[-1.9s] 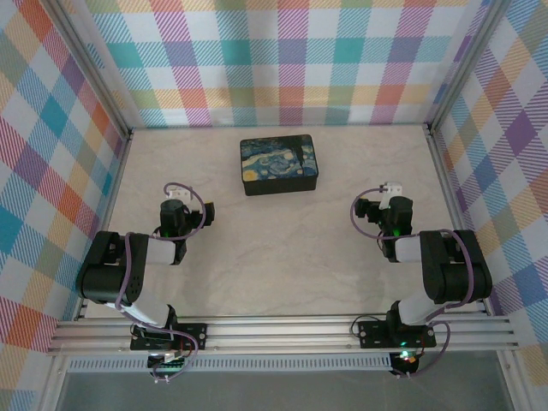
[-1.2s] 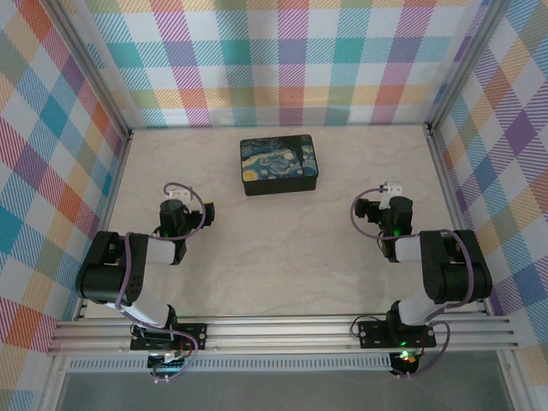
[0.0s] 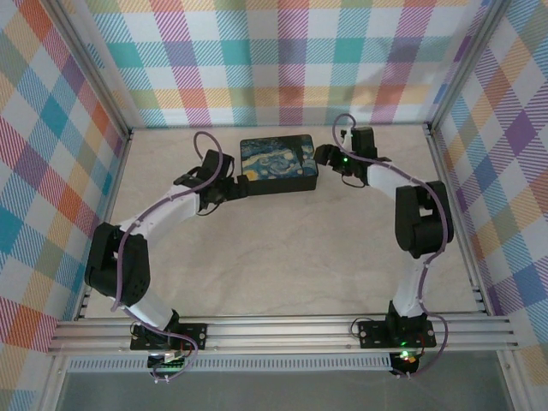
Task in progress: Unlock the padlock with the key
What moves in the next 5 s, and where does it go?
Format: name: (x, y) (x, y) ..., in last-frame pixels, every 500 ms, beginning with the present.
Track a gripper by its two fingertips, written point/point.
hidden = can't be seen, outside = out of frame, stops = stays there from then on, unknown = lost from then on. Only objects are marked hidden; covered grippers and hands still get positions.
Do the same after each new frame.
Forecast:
Starry Night tin box: (279, 164) (277, 165) (268, 169) (268, 169) (272, 171) (282, 180) (279, 185) (276, 189) (273, 194) stops
robot's left gripper: (214, 193)/(243, 187) (211, 199)/(241, 193) (213, 207)/(240, 195) (239, 194)/(262, 177) (257, 187)/(273, 177) (265, 204)/(280, 199) (233, 209)/(249, 202) (245, 186)/(261, 178) (259, 166)/(278, 159) (226, 185)/(248, 177) (229, 213)/(251, 202)
robot's right gripper: (316, 156)/(330, 162) (302, 170)/(314, 175) (270, 200)/(280, 202) (293, 188)/(305, 190) (299, 196)/(312, 199) (315, 194)/(329, 199) (316, 181)/(331, 186) (299, 195)/(307, 198) (260, 220)/(270, 223) (293, 188)/(309, 191) (303, 182)/(320, 183)

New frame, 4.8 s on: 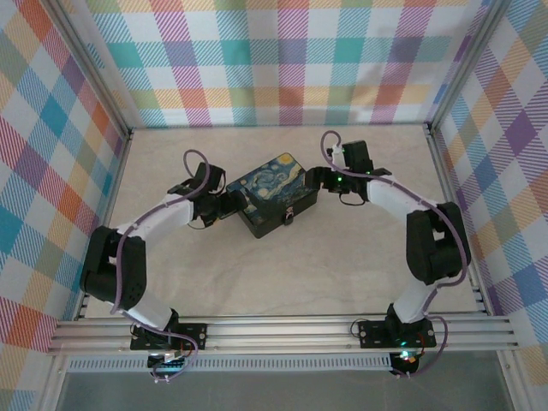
robot's left gripper: (221, 217)/(243, 206) (232, 208)/(253, 196) (146, 231)/(162, 211) (122, 266)/(129, 250) (120, 269)/(127, 254) (121, 269)/(129, 257) (124, 265)/(127, 261) (127, 262)/(127, 262) (162, 226)/(162, 226) (244, 206)/(244, 205) (312, 244)/(312, 244)
robot's right gripper: (306, 181)/(323, 183) (303, 181)/(321, 183) (306, 175)/(323, 177) (293, 192)/(309, 192) (294, 197)/(309, 198) (295, 200)/(310, 201) (297, 204)/(311, 205) (297, 204)/(311, 206) (297, 204)/(311, 207) (325, 198)/(340, 204) (350, 213)/(366, 221)

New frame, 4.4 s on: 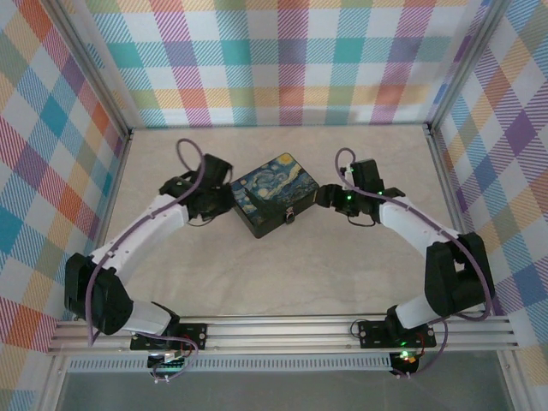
robot's left gripper: (226, 204)/(226, 204) (306, 237)/(306, 237) (320, 255)/(327, 256) (309, 241)/(321, 243) (284, 234)/(297, 234) (279, 237)/(291, 237) (278, 239)/(290, 239) (278, 239)/(290, 239) (277, 240)/(289, 239) (275, 244)/(286, 243) (295, 249)/(304, 247)
robot's right gripper: (318, 198)/(333, 204) (347, 208)/(362, 216) (356, 221)/(372, 231) (343, 232)/(357, 240) (323, 250)/(335, 255) (319, 254)/(330, 258) (318, 252)/(327, 256) (319, 254)/(326, 258) (319, 256)/(325, 258) (316, 256)/(318, 257) (318, 255)/(319, 255)

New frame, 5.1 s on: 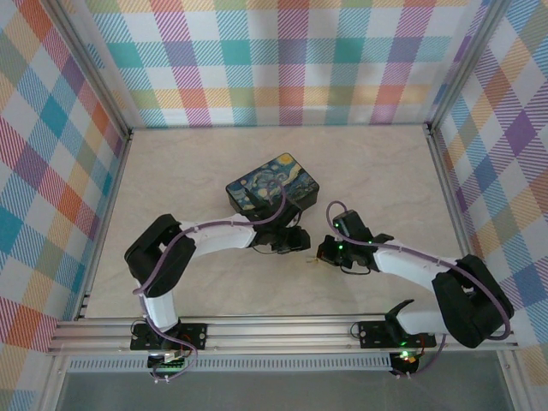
robot's left gripper: (299, 248)/(307, 246) (303, 250)/(311, 248) (294, 249)/(303, 247) (287, 244)/(297, 241) (285, 242)/(294, 240) (280, 242)/(289, 239) (280, 244)/(290, 242) (280, 243)/(289, 241) (276, 244)/(285, 242) (282, 245)/(291, 242) (296, 243)/(304, 240)

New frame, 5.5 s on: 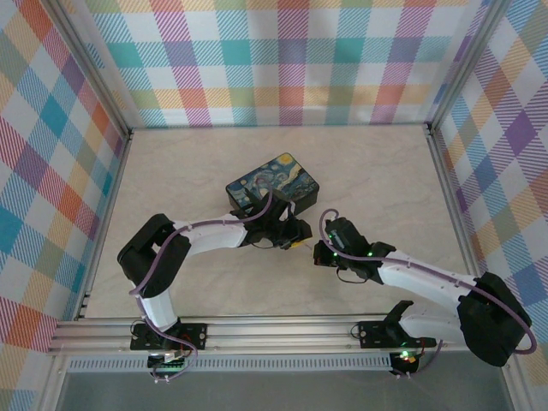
small keys on a ring: (312, 250) (310, 249) (308, 247) (307, 245) (306, 243) (305, 242) (305, 236) (305, 222) (306, 217) (306, 213) (307, 210)
robot's left gripper: (303, 241)/(311, 237) (304, 241)/(312, 237) (300, 240)/(307, 236) (301, 239)/(307, 235) (302, 236)/(305, 234) (302, 236)/(302, 236) (302, 230)/(302, 229) (303, 216)/(303, 215) (305, 212)/(305, 212) (306, 206)/(306, 206) (307, 202)/(307, 202)
robot's right gripper: (316, 252)/(316, 252) (314, 251)/(315, 251) (312, 246)/(313, 246) (309, 242)/(310, 243) (309, 241)/(309, 241) (308, 242)/(311, 243) (311, 230)/(319, 233) (308, 220)/(313, 223) (306, 216)/(309, 218) (306, 211)/(308, 212) (308, 208)/(308, 208)

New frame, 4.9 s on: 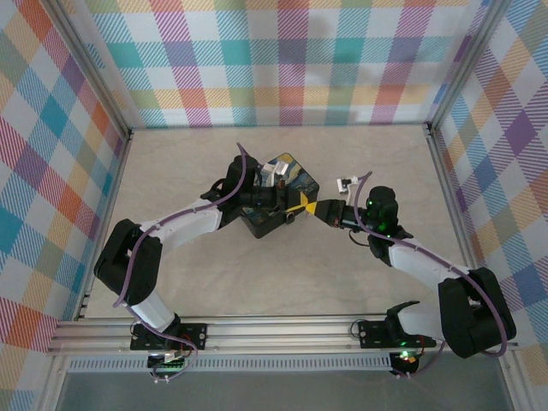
small keys on a ring: (307, 209) (309, 213) (316, 218) (332, 215) (343, 214) (346, 212) (345, 212) (342, 212) (333, 220) (326, 225) (319, 230)
robot's left gripper: (307, 202)/(307, 202) (302, 205)/(307, 201) (288, 211)/(295, 207) (285, 229)/(299, 226) (290, 222)/(303, 216) (288, 220)/(303, 213) (281, 223)/(299, 215) (283, 219)/(293, 215) (274, 219)/(281, 217) (270, 217)/(278, 216) (273, 209)/(280, 207)
robot's right gripper: (307, 207)/(308, 208) (312, 210)/(313, 210) (318, 217)/(319, 217) (335, 212)/(335, 212) (345, 212)/(345, 213) (348, 209)/(349, 210) (346, 209)/(347, 209) (343, 209)/(344, 209) (338, 218)/(339, 218) (323, 234)/(323, 234) (310, 237)/(310, 237)

